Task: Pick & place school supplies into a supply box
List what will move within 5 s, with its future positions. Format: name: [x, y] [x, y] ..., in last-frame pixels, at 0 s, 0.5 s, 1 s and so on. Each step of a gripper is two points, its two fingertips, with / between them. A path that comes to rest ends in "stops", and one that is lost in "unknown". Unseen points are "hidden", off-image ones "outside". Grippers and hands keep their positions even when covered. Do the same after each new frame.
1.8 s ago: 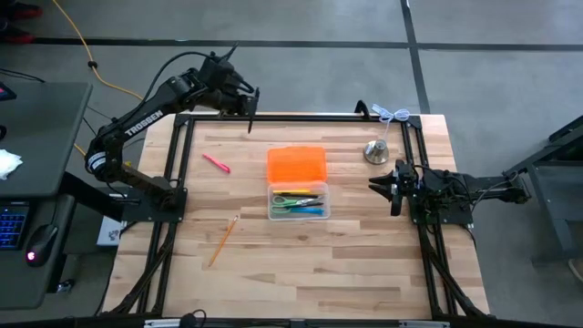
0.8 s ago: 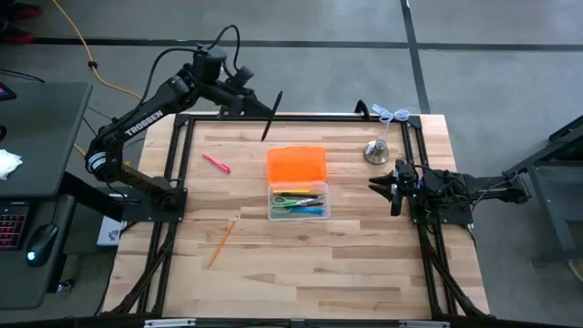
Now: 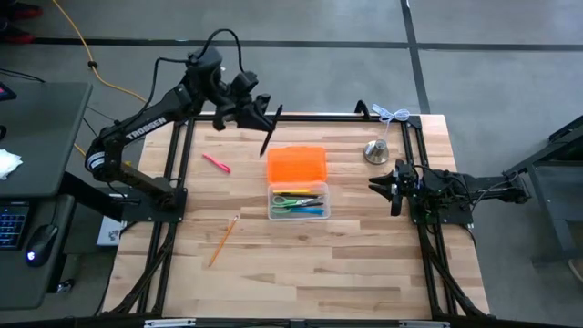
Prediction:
black pen: [271, 130] [269, 141] [271, 146] [278, 152] [276, 155] [274, 160] [273, 167] [273, 176] [279, 172] [283, 168] [287, 164]
robot's left gripper: [272, 128]/[271, 128] [268, 143]/[267, 143] [270, 143]/[269, 143] [281, 150]/[281, 150] [279, 152]/[279, 152] [278, 159]/[279, 160] [274, 164]/[275, 164] [275, 172]/[275, 173] [280, 170]/[281, 171] [285, 163]/[286, 164] [287, 162]/[288, 163]

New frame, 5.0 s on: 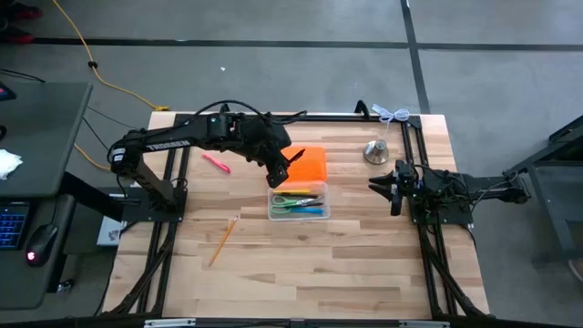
black pen: [287, 164] [293, 169] [295, 175] [295, 182] [296, 189] [298, 192] stops
robot's left gripper: [287, 162]/[288, 163] [292, 169]/[293, 170] [295, 170]/[296, 171] [296, 180]/[296, 181] [302, 183]/[302, 185] [305, 191]/[305, 192] [300, 196]/[300, 197] [301, 197]/[301, 198] [303, 197]/[303, 198] stops

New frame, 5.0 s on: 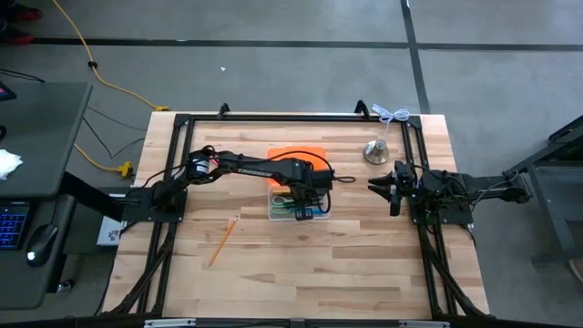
robot's left gripper: [304, 198]/[305, 202] [304, 195]/[305, 204] [298, 182]/[300, 192] [291, 166]/[293, 176] [272, 159]/[276, 169] [266, 154]/[272, 162] [265, 154]/[272, 162] [258, 160]/[266, 167] [252, 163]/[261, 166] [235, 170]/[245, 173] [224, 163]/[233, 165]

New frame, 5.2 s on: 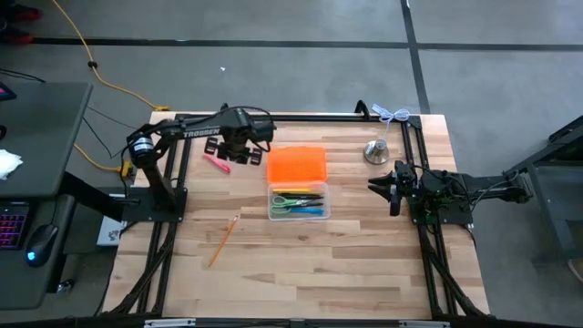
pink pen: [217, 163] [217, 163] [217, 163] [217, 163] [217, 163] [217, 163] [217, 163] [218, 163] [217, 161] [222, 154] [237, 133]
robot's left gripper: [226, 159]/[235, 161] [218, 155]/[228, 157] [211, 162]/[220, 163] [211, 161]/[220, 160] [210, 159]/[219, 158] [212, 164]/[220, 162] [213, 164]/[221, 162] [216, 161]/[217, 161] [216, 160]/[217, 160] [220, 152]/[220, 152] [235, 133]/[236, 133]

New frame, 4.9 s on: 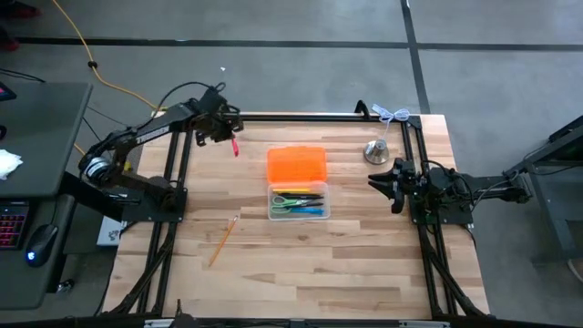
pink pen: [232, 138] [254, 115] [271, 116] [280, 136] [282, 138] [297, 151] [305, 162] [307, 168] stops
robot's left gripper: [232, 138]/[233, 138] [254, 114]/[254, 114] [272, 114]/[272, 114] [281, 133]/[281, 134] [284, 136]/[283, 137] [301, 149]/[301, 149] [308, 159]/[308, 160] [309, 166]/[309, 167] stops
robot's right gripper: [368, 182]/[368, 178] [368, 182]/[368, 178] [368, 182]/[368, 178] [370, 177]/[370, 173] [371, 176]/[371, 172] [369, 172]/[368, 168] [351, 170]/[349, 166] [324, 162]/[323, 158] [312, 163]/[310, 155] [307, 163]/[305, 156] [305, 161]/[304, 155]

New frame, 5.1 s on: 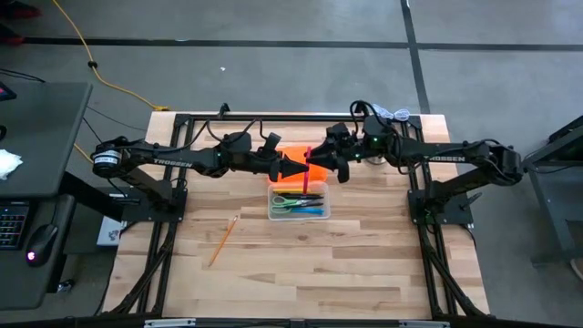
pink pen: [307, 169] [307, 169] [307, 169] [306, 169] [307, 168] [311, 170] [318, 175] [325, 180] [318, 186] [312, 191] [306, 196]
robot's left gripper: [309, 169]/[309, 169] [309, 169]/[309, 169] [308, 169]/[309, 169] [308, 169]/[309, 170] [305, 166]/[306, 168] [297, 159]/[299, 161] [279, 160]/[285, 161] [246, 160]/[255, 162] [234, 159]/[244, 160] [231, 155]/[239, 156] [229, 151]/[236, 153]
robot's right gripper: [305, 160]/[304, 156] [305, 158]/[305, 157] [305, 157]/[305, 157] [305, 157]/[305, 157] [305, 157]/[305, 157] [311, 157]/[311, 157] [321, 160]/[321, 160] [321, 172]/[321, 172] [311, 181]/[311, 181] [301, 188]/[301, 188] [292, 196]/[292, 196]

